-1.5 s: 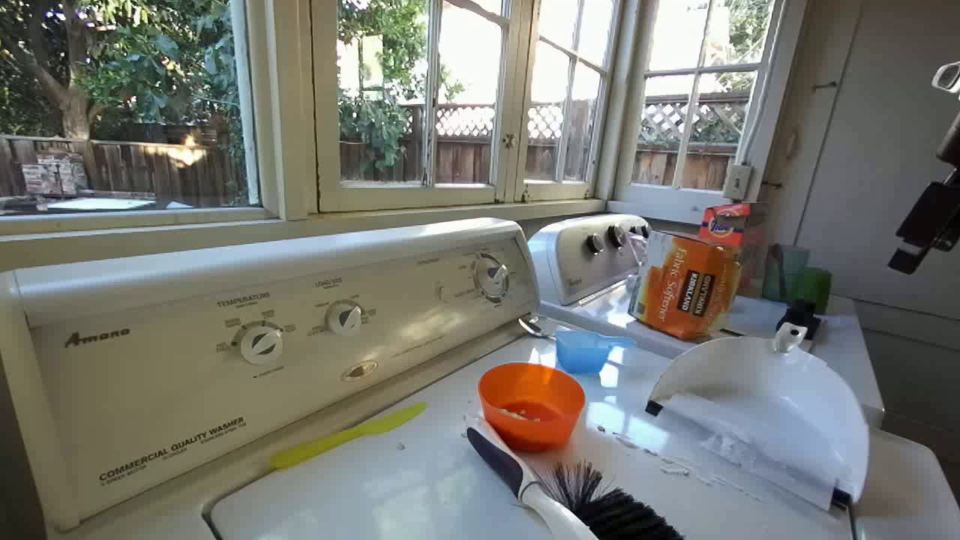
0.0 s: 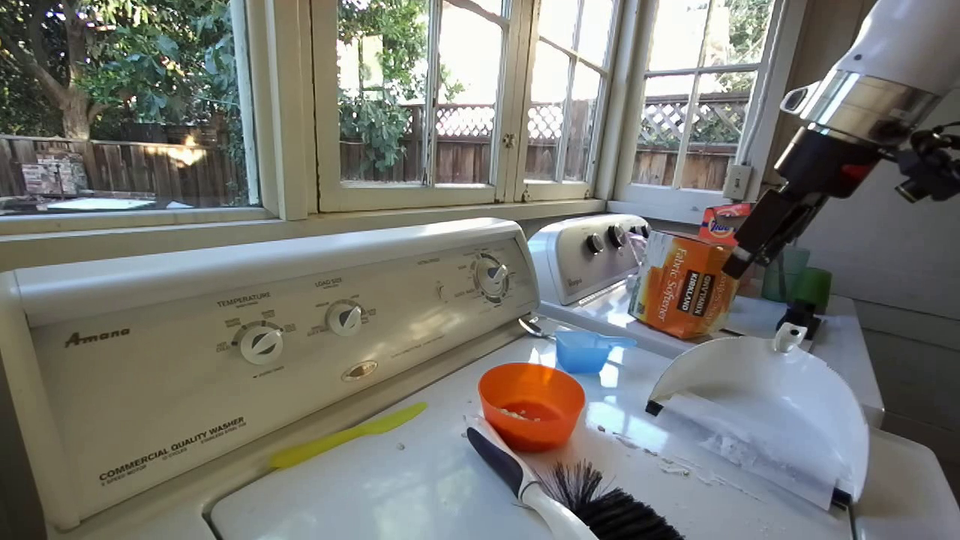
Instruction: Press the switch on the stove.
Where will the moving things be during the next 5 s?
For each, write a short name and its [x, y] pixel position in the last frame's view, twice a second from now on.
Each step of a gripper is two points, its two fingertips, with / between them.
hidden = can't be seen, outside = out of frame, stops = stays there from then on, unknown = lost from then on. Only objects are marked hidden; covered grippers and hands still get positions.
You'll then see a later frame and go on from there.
gripper: [757, 264]/[731, 276] [680, 275]/[656, 287] [616, 276]/[590, 285] [603, 271]/[576, 276] [603, 270]/[577, 277] [549, 295]/[522, 307] [512, 302]/[490, 313] [481, 297]/[475, 300] [467, 297]/[467, 297] [456, 292]/[456, 293] [452, 292]/[451, 292]

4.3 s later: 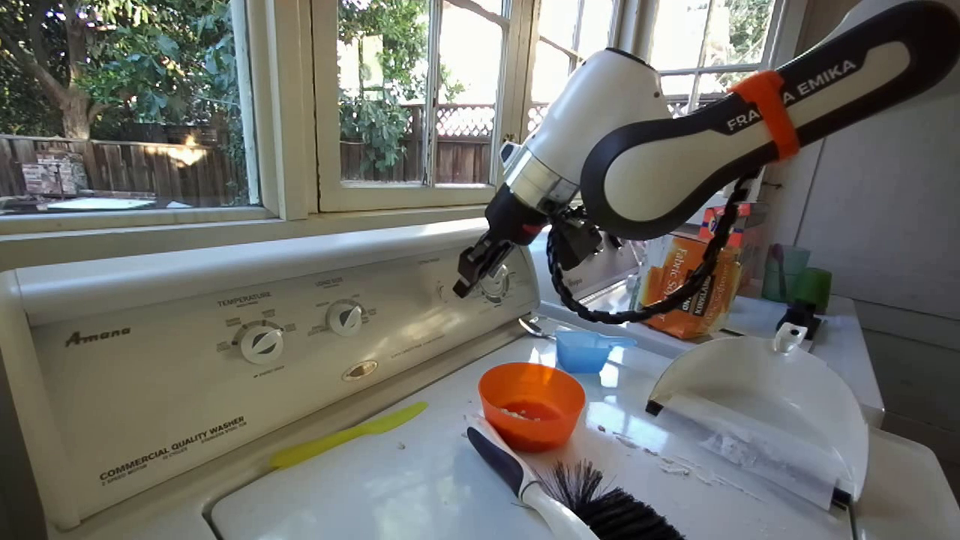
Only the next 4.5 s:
gripper: [460, 294]/[460, 294] [453, 292]/[453, 292] [450, 295]/[450, 295] [449, 296]/[449, 296] [447, 289]/[446, 289] [445, 282]/[445, 283] [439, 265]/[439, 265] [470, 256]/[466, 258] [499, 268]/[497, 269] [537, 267]/[519, 283]

